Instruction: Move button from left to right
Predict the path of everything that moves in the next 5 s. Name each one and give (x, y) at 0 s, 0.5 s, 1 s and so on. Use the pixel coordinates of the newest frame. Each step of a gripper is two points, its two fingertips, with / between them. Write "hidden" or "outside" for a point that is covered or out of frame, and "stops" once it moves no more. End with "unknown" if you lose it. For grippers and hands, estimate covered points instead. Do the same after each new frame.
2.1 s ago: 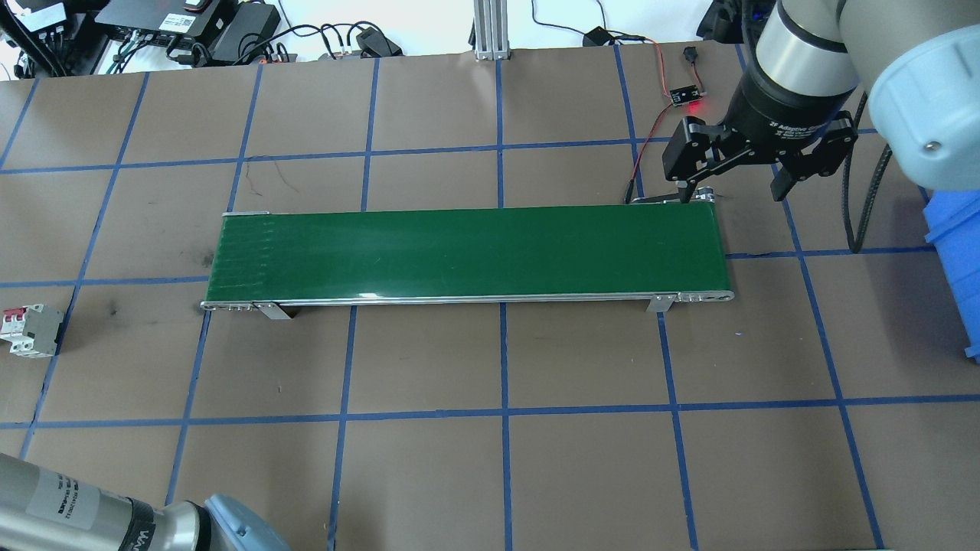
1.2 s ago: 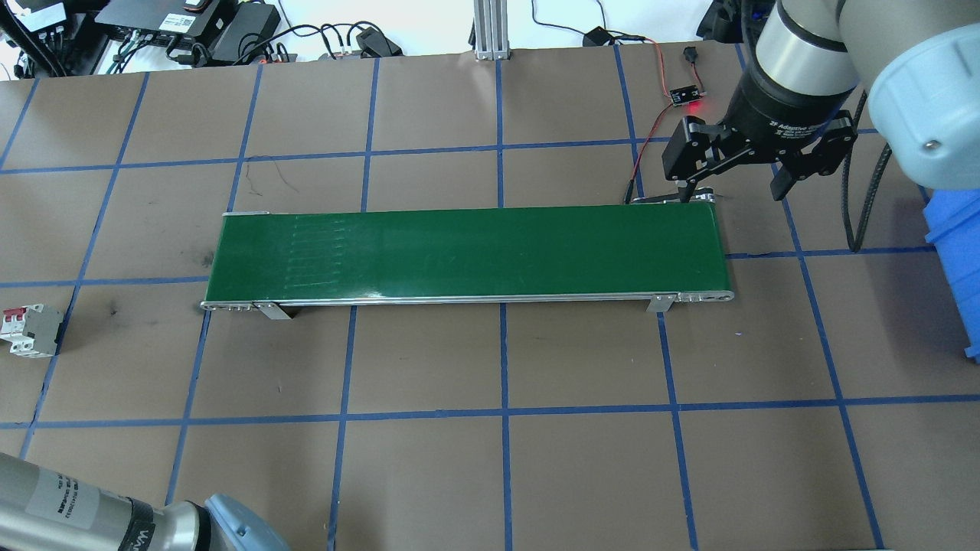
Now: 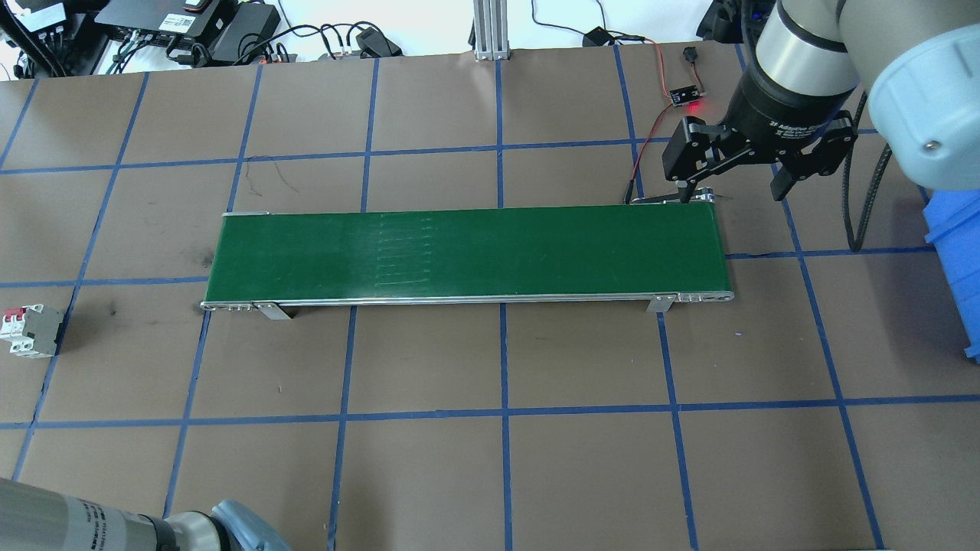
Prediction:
green push button: hidden hidden (129, 219) (191, 231) (212, 245) (224, 250) (236, 251) (261, 252) (293, 251) (349, 249) (391, 248)
left gripper: outside outside (124, 232)/(142, 207) (191, 243)/(205, 218) (213, 257)/(224, 234) (226, 262)/(234, 239) (227, 266)/(235, 236) (223, 273)/(237, 228) (210, 268)/(236, 213) (181, 220)/(235, 173) (189, 150)/(269, 122)
right gripper: (683, 201)/(776, 199) (683, 201)/(776, 199) (683, 201)/(776, 199) (683, 201)/(776, 199) (683, 202)/(776, 200) (683, 202)/(776, 201) (683, 202)/(776, 201) (682, 203)/(775, 201) (674, 204)/(763, 203) (637, 207)/(715, 209) (616, 224)/(685, 228)

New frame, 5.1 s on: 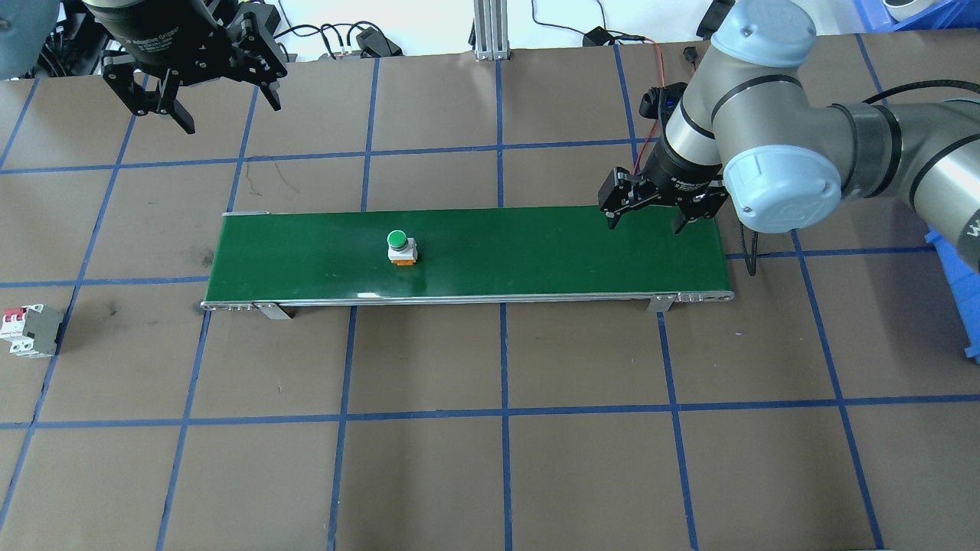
green push button: (401, 248) (442, 248) (484, 246) (523, 246) (559, 245) (605, 244) (661, 226) (720, 200) (870, 180) hidden hidden
left gripper: (191, 132)/(277, 109) (241, 129)/(330, 115) (253, 130)/(344, 115) (244, 129)/(334, 116) stops
right gripper: (611, 228)/(677, 233) (594, 231)/(657, 240) (585, 232)/(643, 242) (569, 225)/(629, 239) (560, 223)/(618, 238) (580, 238)/(631, 245) (634, 232)/(676, 234) (700, 210)/(733, 209) (851, 201)/(878, 188) (964, 212)/(977, 200) outside

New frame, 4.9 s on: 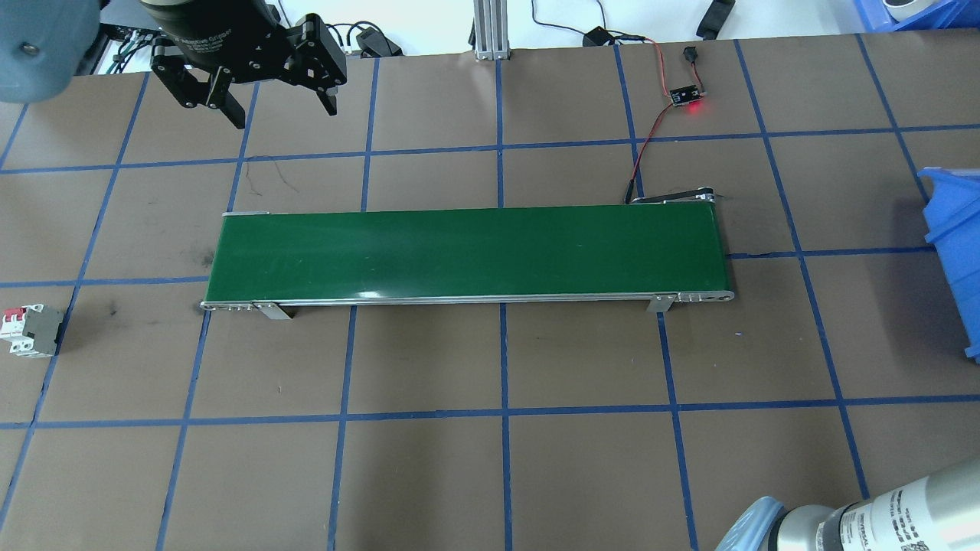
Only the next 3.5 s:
right gripper: outside outside outside outside outside (952, 193)/(978, 171) (836, 188)/(901, 167) (700, 191)/(790, 178)

